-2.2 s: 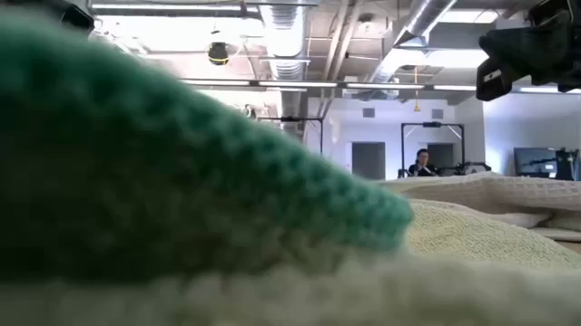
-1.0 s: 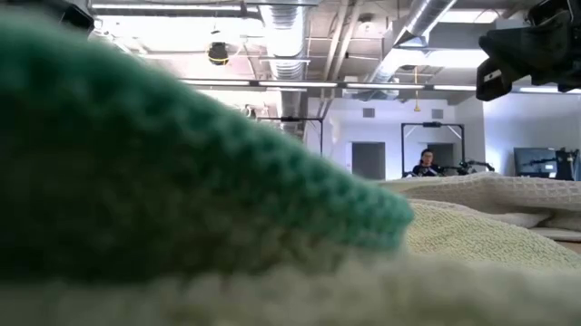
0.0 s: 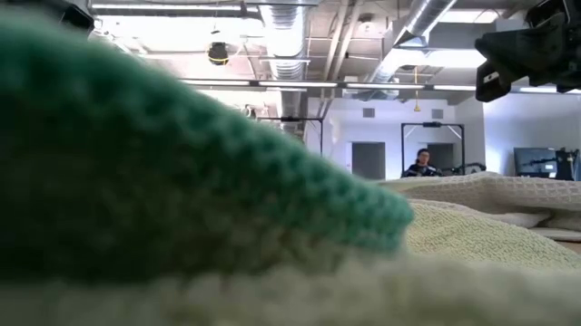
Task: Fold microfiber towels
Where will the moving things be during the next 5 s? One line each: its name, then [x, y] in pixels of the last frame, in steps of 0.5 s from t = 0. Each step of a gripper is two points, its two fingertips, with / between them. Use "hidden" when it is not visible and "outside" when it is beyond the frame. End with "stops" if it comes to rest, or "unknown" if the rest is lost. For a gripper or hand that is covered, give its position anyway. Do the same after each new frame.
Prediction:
robot's left gripper: [142, 74]/[142, 74] [143, 39]/[143, 39] [166, 36]/[166, 36] [173, 51]/[173, 51] [178, 25]/[178, 25] outside [45, 58]/[15, 39] outside outside outside outside
robot's right gripper: [482, 41]/[474, 47] [486, 14]/[478, 21] outside [452, 35]/[451, 35] [453, 43]/[452, 43] [468, 29]/[468, 29] stops

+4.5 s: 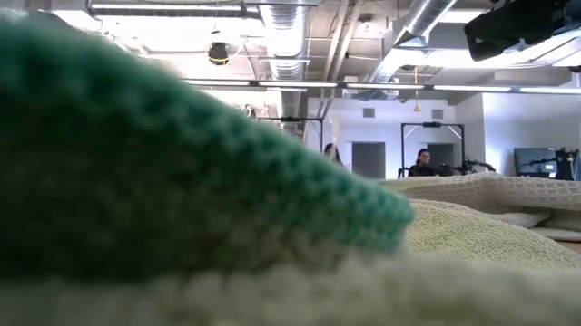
light green microfiber towel: [227, 208] [227, 201] [227, 193] [226, 193] [225, 194] [225, 194] [225, 194] [225, 194] [235, 201] [254, 211] [273, 216]
robot's left gripper: outside outside outside outside outside outside outside [117, 49]/[117, 49] [197, 18]/[197, 18] [245, 2]/[245, 2] [276, 12]/[276, 12]
robot's right gripper: [468, 29]/[467, 29] [470, 31]/[469, 32] [470, 31]/[469, 32] [469, 31]/[469, 32] [470, 33]/[469, 34] [472, 36]/[470, 37] [472, 37]/[470, 38] [458, 59]/[456, 59] [407, 49]/[402, 51] [375, 59]/[365, 64] [332, 68]/[323, 73]

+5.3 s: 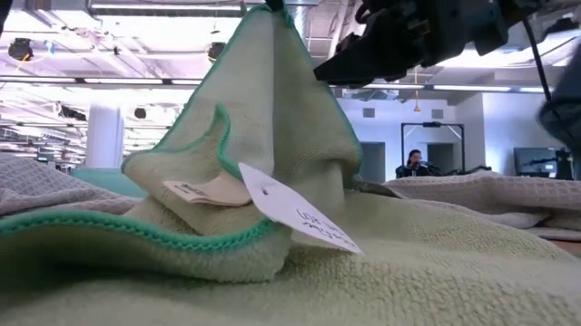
light green microfiber towel: [276, 216] [272, 205] [267, 197] [241, 177] [247, 136] [242, 125] [272, 132] [316, 120] [290, 107] [284, 104] [287, 114]
robot's left gripper: [279, 9]/[279, 9] outside outside outside outside outside outside outside outside [193, 1]/[193, 1] [187, 24]/[187, 24]
robot's right gripper: [316, 75]/[307, 79] [321, 104]/[312, 106] [335, 127]/[326, 127] [344, 138]/[334, 138] [348, 143]/[337, 142] [358, 156]/[349, 155] [376, 107]/[375, 107] [395, 37]/[395, 37] [386, 29]/[386, 29] [369, 45]/[369, 45] [412, 81]/[411, 81]

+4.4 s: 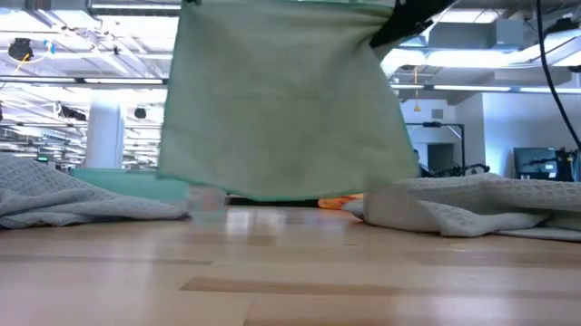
light green microfiber towel: [283, 101] [286, 112] [289, 123] [292, 134] [314, 157] [325, 174] [320, 181] [318, 185] [316, 189] [310, 200] [309, 205]
gray waffle-weave towel: [478, 206] [475, 208] [471, 211] [468, 214] stops
robot's left gripper: [191, 2]/[191, 2] [192, 21]/[192, 21] [147, 32]/[147, 32] [52, 64]/[52, 64] [57, 120]/[57, 120] [133, 139]/[133, 139] [168, 142]/[168, 142] [180, 151]/[180, 151] [185, 166]/[185, 166] [200, 165]/[203, 169] [195, 157]/[194, 163]
robot's right gripper: [371, 46]/[371, 46] [396, 73]/[396, 73] [453, 89]/[453, 89] [546, 128]/[545, 129] [564, 147]/[563, 148] [474, 161]/[473, 161] [443, 169]/[442, 169] [437, 192]/[437, 191] [430, 191]/[430, 191] [418, 193]/[415, 189] [409, 157]/[405, 155]

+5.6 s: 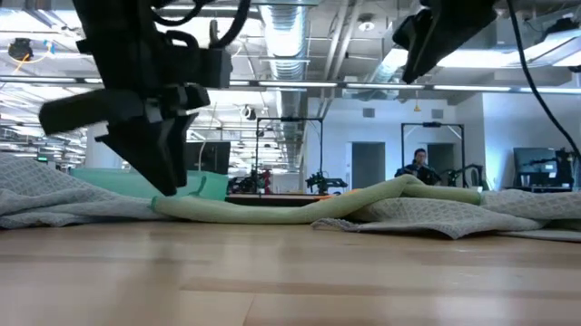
light green microfiber towel: [309, 205] [298, 199] [288, 194] [263, 189] [249, 188] [282, 188] [315, 188] [324, 192] [328, 196] [332, 201] [332, 202]
robot's left gripper: [180, 186]/[170, 194] [187, 212]/[177, 223] [173, 208]/[173, 208] [147, 132]/[147, 132] [172, 141]/[172, 141] [296, 140]/[296, 140] [340, 121]/[340, 121] [358, 126]/[358, 127] [366, 120]/[368, 121] [360, 125]/[365, 127] [302, 125]/[300, 125]
robot's right gripper: [418, 73]/[405, 81] [418, 74]/[404, 82] [422, 77]/[408, 85] [434, 85]/[419, 92] [438, 88]/[423, 94] [444, 91]/[428, 97] stops

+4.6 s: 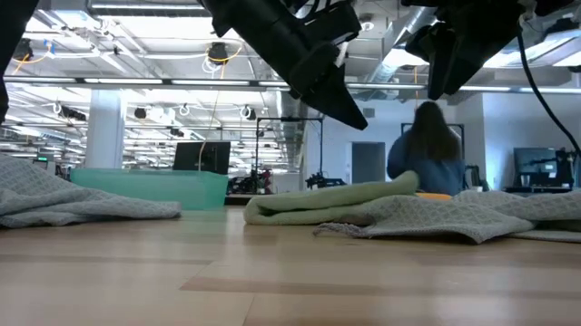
light green microfiber towel: [332, 202] [332, 202] [332, 202] [332, 202] [332, 202] [333, 203] [333, 206] [332, 208] [329, 209] [320, 204] [302, 187]
robot's left gripper: [361, 125]/[365, 127] [285, 130]/[280, 130] [263, 154]/[255, 160] [272, 169]/[264, 181] [271, 172]/[262, 184] [270, 204]/[262, 223] [267, 207]/[262, 225] [265, 211]/[262, 227] [262, 216]/[261, 222] [260, 209]/[260, 210] [242, 176]/[242, 176]
robot's right gripper: [448, 94]/[431, 99] [445, 92]/[429, 97] [422, 125]/[403, 125] [418, 162]/[403, 159] [414, 158]/[394, 155] [416, 179]/[392, 173] [420, 222]/[396, 208] [409, 223]/[392, 212] [399, 216]/[392, 211] [387, 200]/[387, 199] [362, 171]/[362, 171]

